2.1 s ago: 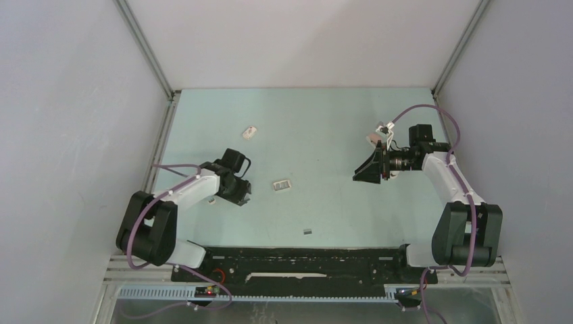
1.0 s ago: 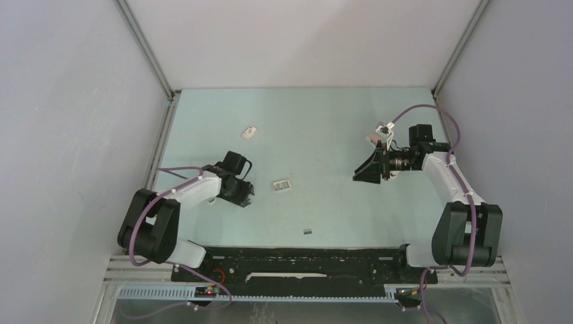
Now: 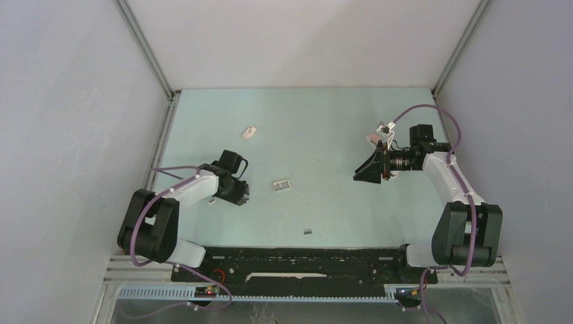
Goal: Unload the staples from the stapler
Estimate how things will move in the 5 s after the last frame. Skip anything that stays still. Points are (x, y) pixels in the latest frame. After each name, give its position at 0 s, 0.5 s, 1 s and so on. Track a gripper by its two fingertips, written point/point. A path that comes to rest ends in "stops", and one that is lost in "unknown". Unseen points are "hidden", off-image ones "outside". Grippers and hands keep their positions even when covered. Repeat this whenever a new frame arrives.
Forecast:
grey staple strip: (247, 197) (247, 197) (246, 196) (245, 195) (247, 194) (257, 187) (276, 176) (279, 179) (278, 182) stops
robot's left gripper: (244, 202)/(246, 195) (243, 200)/(246, 195) (243, 198)/(245, 195) (242, 196)/(244, 194) (245, 196)/(247, 195) (256, 189)/(257, 188) (274, 176)/(276, 175) (279, 179)/(280, 178) (277, 184)/(279, 184) stops

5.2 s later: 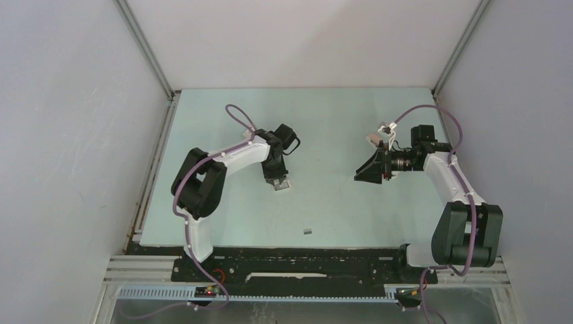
robot's left gripper: (275, 184)/(279, 183) (254, 165)/(268, 162) (224, 178)/(246, 170) (223, 185)/(243, 177) (225, 190)/(244, 181) (226, 192)/(244, 182) stops
robot's right gripper: (355, 177)/(357, 171) (350, 187)/(350, 179) (331, 229)/(323, 213) (316, 231)/(311, 216) (317, 233)/(313, 217) (312, 237)/(309, 222) (308, 239)/(305, 228) (306, 234)/(305, 230) (307, 227)/(307, 225) (308, 214)/(308, 213) (303, 209)/(303, 207)

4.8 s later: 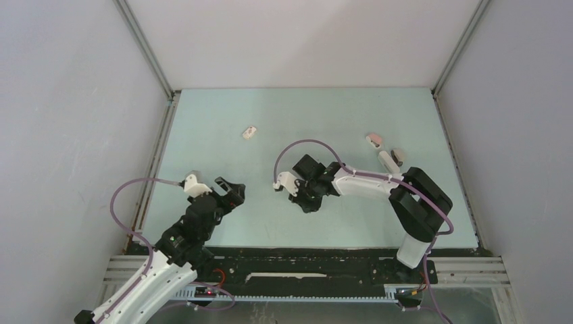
grey staple strip: hidden hidden (285, 197) (278, 192) (278, 188) (282, 181) (284, 183) stops
robot's right gripper: (306, 210)/(306, 209) (294, 202)/(295, 201) (282, 193)/(283, 192) (276, 188)/(277, 188) (275, 185)/(276, 185) (280, 178)/(281, 177) (282, 178)/(283, 178) (284, 182)/(286, 182) (285, 184)/(287, 183) (282, 185)/(289, 182) (276, 185)/(283, 181)

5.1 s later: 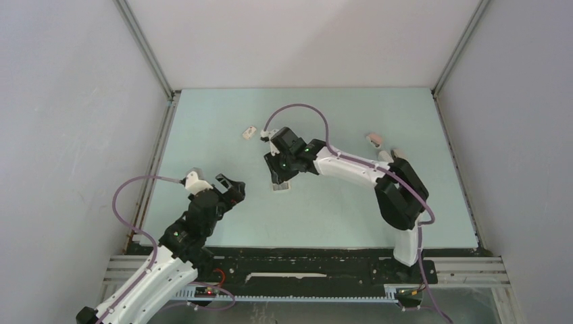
robot's left gripper: (223, 195)/(242, 183) (234, 188)/(250, 178) (245, 188)/(260, 179) (251, 191)/(266, 181) (253, 192)/(268, 182) (256, 194)/(270, 185) (259, 196)/(268, 191) (258, 191)/(263, 188) (266, 189)/(271, 186) (270, 189)/(274, 186) (271, 189)/(274, 187)
robot's right gripper: (275, 180)/(281, 177) (295, 181)/(298, 177) (302, 183)/(305, 180) (300, 185)/(303, 183) (299, 185)/(302, 183) (299, 186)/(302, 184) (292, 184)/(296, 183) (290, 185)/(291, 184) stops

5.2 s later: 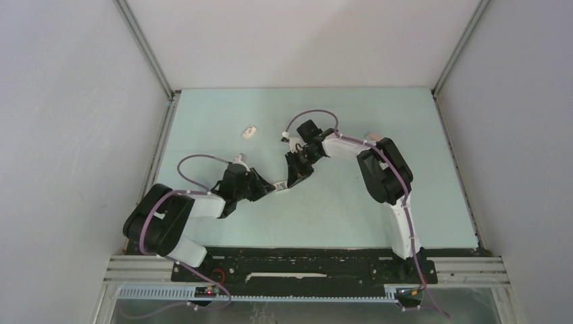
robot's left gripper: (272, 189)/(274, 187) (266, 186)/(275, 181) (232, 171)/(252, 164) (224, 167)/(245, 160) (234, 156)/(248, 144) (242, 147)/(253, 134) (246, 146)/(255, 133) (250, 141)/(255, 128) (244, 136)/(247, 124) (243, 139)/(246, 129) (245, 136)/(247, 130)
robot's right gripper: (288, 187)/(290, 186) (293, 178)/(298, 176) (328, 156)/(332, 150) (343, 160)/(347, 154) stops

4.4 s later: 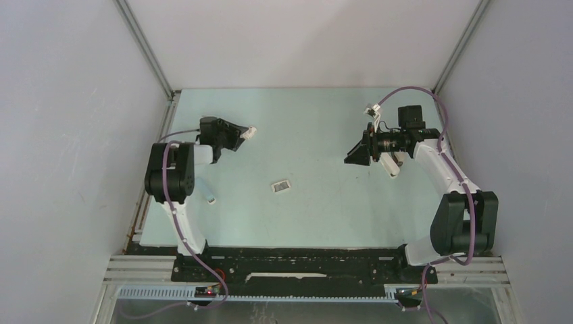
white staple box sleeve: (249, 132) (249, 132) (249, 132) (253, 134) (263, 139) (296, 171) (317, 179) (322, 175) (320, 176) stops
robot's left gripper: (243, 138)/(247, 129) (244, 136)/(246, 129) (246, 136)/(247, 134) (247, 130)/(247, 130) (253, 131)/(253, 131) (292, 171)/(292, 171) (317, 180)/(317, 180) (321, 174)/(321, 174) (317, 178)/(318, 178) (302, 174)/(308, 173) (267, 170)/(283, 174)
robot's right gripper: (345, 160)/(348, 154) (345, 160)/(348, 154) (345, 160)/(348, 155) (345, 160)/(348, 154) (344, 160)/(348, 155) (341, 167)/(343, 159) (342, 170)/(344, 162) (342, 170)/(344, 162) (342, 170)/(344, 162) (341, 171)/(344, 163) (336, 202)/(329, 179)

